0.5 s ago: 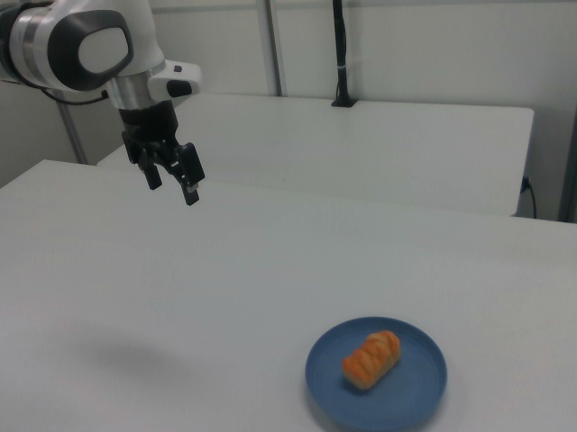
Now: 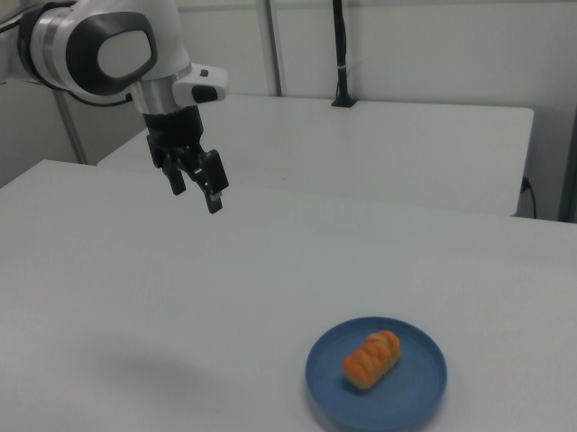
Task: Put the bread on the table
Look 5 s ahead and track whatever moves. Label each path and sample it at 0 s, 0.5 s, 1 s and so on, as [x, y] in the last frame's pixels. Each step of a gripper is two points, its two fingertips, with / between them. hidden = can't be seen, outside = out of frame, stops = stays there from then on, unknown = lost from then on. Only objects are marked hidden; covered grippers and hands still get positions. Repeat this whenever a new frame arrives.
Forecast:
golden bread roll: [371, 359] [371, 359] [371, 359] [371, 359] [371, 359] [371, 359] [371, 359] [373, 361] [377, 348] [381, 331] [368, 302]
gripper: [216, 210]/[183, 194] [270, 230]/[232, 213] [363, 294]/[321, 273] [404, 346]/[365, 320] [405, 364]/[367, 336] [399, 373]/[361, 347] [392, 375]/[361, 354] [384, 372]/[369, 363] [386, 365]/[376, 359] [394, 347]/[383, 341] [389, 314]/[376, 308]

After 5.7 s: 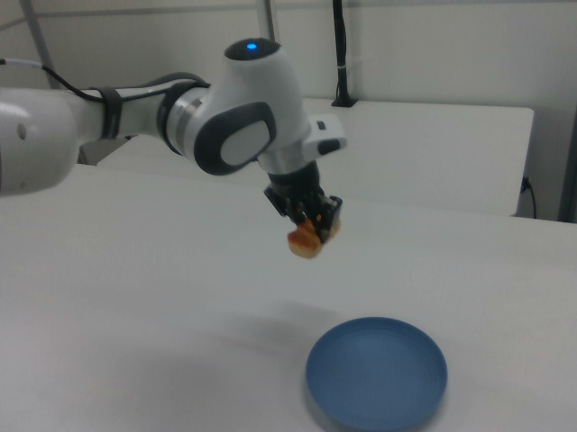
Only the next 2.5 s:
golden bread roll: [314, 234] [245, 231] [219, 235] [218, 241] stops
gripper: [323, 239]/[306, 233] [241, 226]/[224, 223] [224, 248]/[209, 246] [229, 245]/[212, 243] [231, 244]/[201, 242] [231, 232]/[200, 230]

